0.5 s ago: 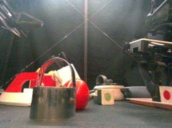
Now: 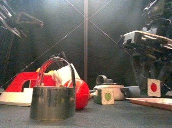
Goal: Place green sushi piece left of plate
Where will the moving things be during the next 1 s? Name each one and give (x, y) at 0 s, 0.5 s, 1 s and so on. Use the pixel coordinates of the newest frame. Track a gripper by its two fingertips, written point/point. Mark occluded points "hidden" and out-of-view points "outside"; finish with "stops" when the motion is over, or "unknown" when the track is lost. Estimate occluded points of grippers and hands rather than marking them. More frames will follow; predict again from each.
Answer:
sushi piece with red dot: (152, 88) (123, 85) (115, 90)
right gripper: (142, 92)/(159, 92) (113, 86)/(129, 90) (106, 92)/(122, 95)

